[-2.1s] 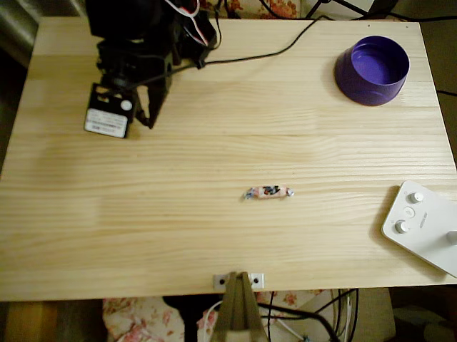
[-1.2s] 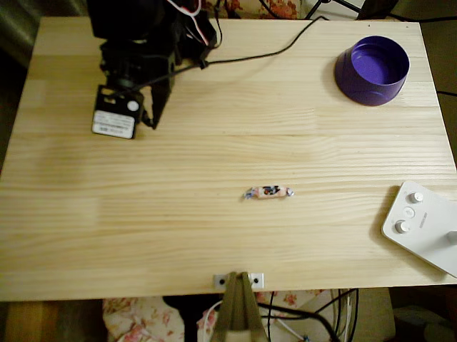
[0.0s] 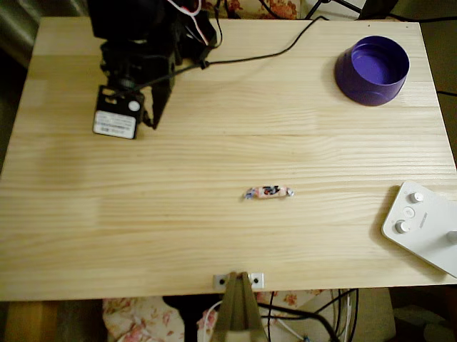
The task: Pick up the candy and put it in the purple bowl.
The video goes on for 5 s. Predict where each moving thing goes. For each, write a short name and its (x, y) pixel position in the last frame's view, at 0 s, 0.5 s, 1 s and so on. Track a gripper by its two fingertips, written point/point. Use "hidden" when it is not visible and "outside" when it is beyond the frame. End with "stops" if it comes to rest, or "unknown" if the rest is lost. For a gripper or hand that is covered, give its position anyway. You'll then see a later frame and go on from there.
black robot gripper: (150, 125)/(155, 129) (144, 123)/(149, 126) (143, 135)/(149, 137) (159, 162)/(168, 160) (208, 161)/(213, 156) (258, 161)/(258, 152) (268, 163)/(268, 155) (277, 166)/(277, 157) (278, 168)/(278, 157) (272, 179)/(274, 161) (268, 190)/(272, 166)

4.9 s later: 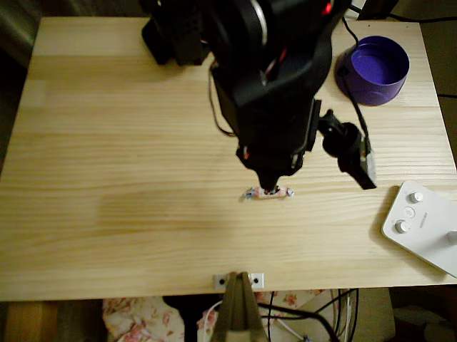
black robot gripper: (268, 190)/(271, 165) (268, 194)/(273, 168) (271, 199)/(276, 173) (268, 203)/(274, 177) (266, 209)/(273, 182) (258, 203)/(266, 178) (260, 207)/(269, 182) (260, 207)/(269, 184) (258, 203)/(267, 187) (259, 199)/(265, 190) (260, 199)/(266, 190)

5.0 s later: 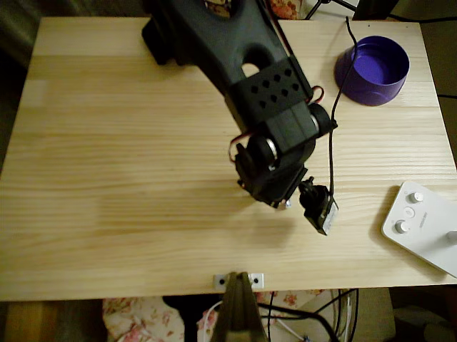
pink wrapped candy: (268, 195) (288, 169) (319, 128) (353, 67) (377, 18) (400, 14) (411, 14) (410, 24) (384, 56) hidden hidden
black robot gripper: (260, 199)/(266, 190) (278, 175)/(283, 164) (308, 135)/(312, 124) (341, 77)/(345, 65) (365, 31)/(367, 18) (389, 28)/(389, 15) (401, 29)/(400, 16) (401, 37)/(400, 24) (400, 48)/(395, 31) (366, 60)/(362, 44) (324, 72)/(323, 60)

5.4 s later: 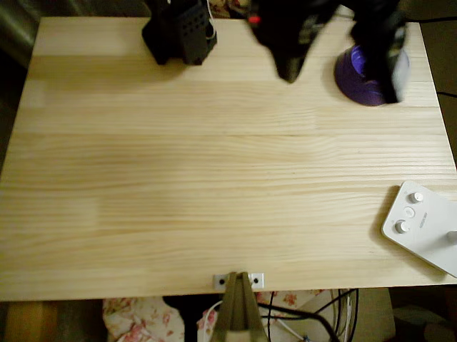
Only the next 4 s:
black robot gripper: (290, 82)/(292, 72) (217, 102)/(221, 98) (144, 121)/(150, 124) (151, 121)/(156, 124) (157, 121)/(162, 125) (161, 120)/(166, 125) stops

